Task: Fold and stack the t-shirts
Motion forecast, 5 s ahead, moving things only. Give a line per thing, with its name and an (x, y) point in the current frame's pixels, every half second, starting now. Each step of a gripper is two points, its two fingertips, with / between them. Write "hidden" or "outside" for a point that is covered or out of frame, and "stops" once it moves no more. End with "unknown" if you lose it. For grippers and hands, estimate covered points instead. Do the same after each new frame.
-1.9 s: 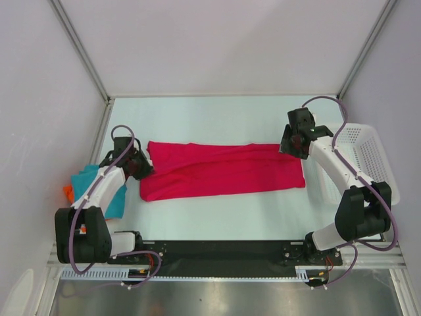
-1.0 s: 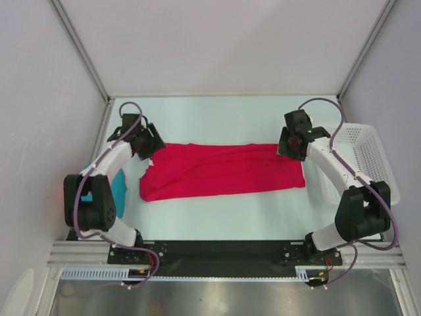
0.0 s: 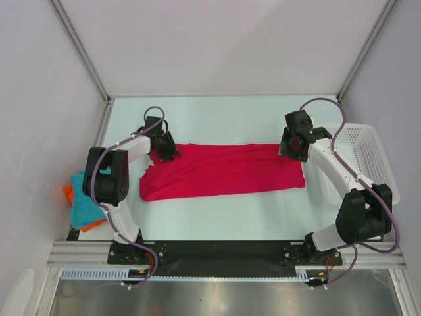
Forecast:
robot's left gripper: (174, 159)/(180, 155) (179, 156)/(179, 156) (178, 159)/(182, 157) (178, 161)/(183, 159) (187, 180)/(190, 179) (178, 169)/(188, 166) (176, 171)/(184, 169) (183, 179)/(183, 179) (180, 179)/(180, 179) (181, 196)/(191, 194) (161, 172)/(180, 164)

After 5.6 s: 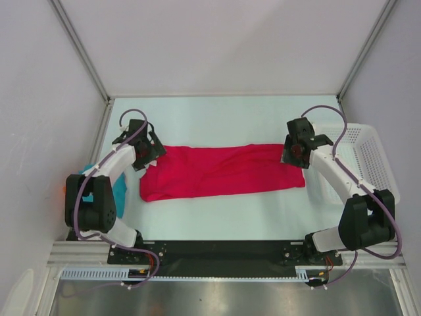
robot's left gripper: (145, 166)/(162, 155) (149, 161)/(164, 152) (152, 153)/(161, 147) (152, 155)/(159, 150) (155, 156)/(156, 156) (147, 150)/(147, 150) (140, 150)/(151, 140) (149, 159)/(161, 150) stops
robot's right gripper: (286, 162)/(298, 165) (286, 165)/(297, 167) (286, 165)/(297, 167) (286, 164)/(297, 167) (286, 165)/(297, 167) (286, 165)/(297, 167) (283, 163)/(296, 165) (277, 143)/(289, 145) (279, 146)/(291, 148) (282, 148)/(286, 149) (284, 151)/(284, 151)

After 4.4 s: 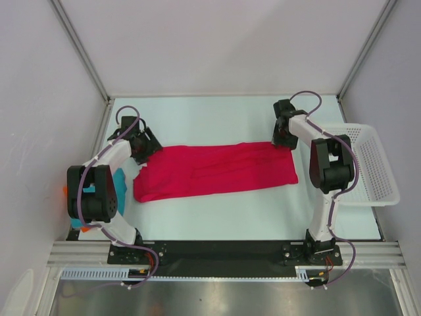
robot's left gripper: (149, 159)/(162, 150) (150, 159)/(162, 150) (149, 155)/(162, 146) (149, 158)/(162, 149) (149, 160)/(162, 150) (149, 160)/(162, 151) (151, 169)/(163, 159) (143, 189)/(154, 176) (142, 195)/(151, 181) (150, 184)/(150, 184) (146, 180)/(146, 180)
robot's right gripper: (279, 147)/(289, 149) (284, 150)/(284, 150) (292, 150)/(292, 150) (296, 160)/(296, 160) (301, 164)/(301, 164) (295, 166)/(307, 169) (288, 158)/(300, 160) (270, 158)/(282, 160) (265, 156)/(278, 158) (266, 150)/(279, 152) (266, 146)/(279, 148)

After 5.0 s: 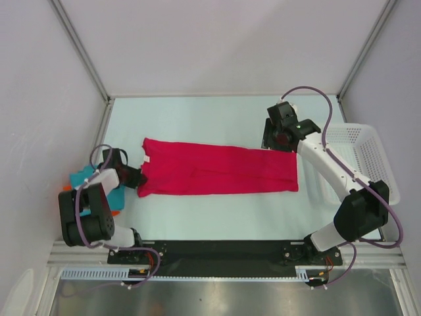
crimson t-shirt: (214, 169) (205, 163) (204, 163) (204, 163) (204, 163) (204, 163) (204, 163) (204, 163) (204, 163) (204, 163) (229, 151)
teal t-shirt: (97, 190) (103, 182) (103, 184) (102, 185) stops
robot's left gripper: (146, 179)/(146, 179) (137, 157)/(137, 157) (136, 159)/(136, 159) (132, 163)/(139, 148) (152, 184)/(162, 171) (147, 186)/(157, 172) (138, 178)/(149, 165) (140, 187)/(152, 175) (142, 190)/(153, 177) stops
robot's right gripper: (266, 146)/(279, 148) (260, 142)/(272, 144) (255, 141)/(268, 143) (257, 149)/(270, 151) (263, 149)/(276, 151) (268, 152)/(281, 154) (245, 138)/(259, 140) (221, 142)/(233, 143) (220, 140)/(232, 141) (208, 150)/(218, 149) (231, 137)/(231, 137)

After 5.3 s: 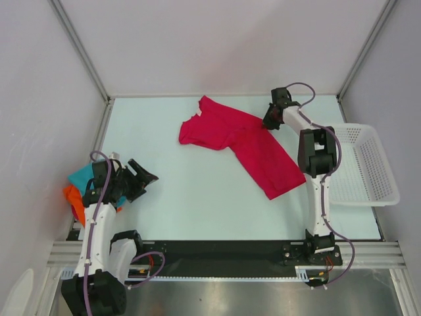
crimson t-shirt: (245, 144) (245, 144) (245, 144) (245, 144) (245, 144) (245, 144) (246, 144) (249, 145) (247, 147) (236, 157) (220, 168)
robot's left gripper: (145, 190)/(156, 178) (158, 190)/(167, 178) (203, 195)/(216, 188) (239, 180)/(252, 178) (256, 172)/(269, 165) (248, 178)/(263, 169) (253, 180)/(266, 170) (272, 184)/(278, 178) (271, 189)/(271, 189) (240, 204)/(240, 204) (206, 207)/(206, 207)
robot's right gripper: (264, 129)/(264, 129) (259, 129)/(267, 131) (267, 111)/(280, 113) (264, 141)/(277, 142) (281, 144)/(296, 148) (278, 145)/(294, 148) (278, 143)/(294, 147) (276, 138)/(291, 142) (276, 138)/(292, 142) (276, 138)/(292, 142) (254, 142)/(270, 144)

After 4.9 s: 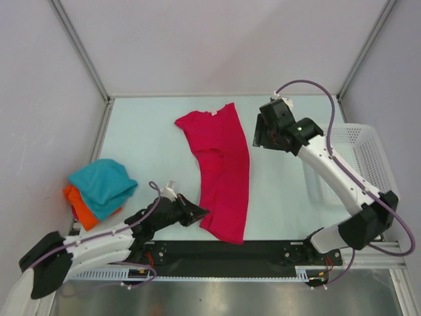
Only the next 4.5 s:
crimson t-shirt: (220, 169) (218, 168) (218, 168) (218, 168) (219, 165) (228, 159) stops
robot's left gripper: (208, 211)/(208, 211) (193, 216)/(204, 206) (188, 217)/(200, 207) (184, 219)/(199, 210) (186, 221)/(202, 212) (188, 217)/(203, 207) (192, 216)/(207, 207) (195, 215)/(209, 207) (193, 218)/(206, 210) (192, 220)/(206, 211)
robot's right gripper: (257, 142)/(273, 144) (249, 140)/(262, 142) (233, 123)/(245, 125) (230, 124)/(240, 126) (238, 120)/(238, 120) (255, 110)/(262, 113) (247, 111)/(258, 114) (213, 120)/(224, 120) (217, 131)/(228, 130) (220, 130)/(231, 129)

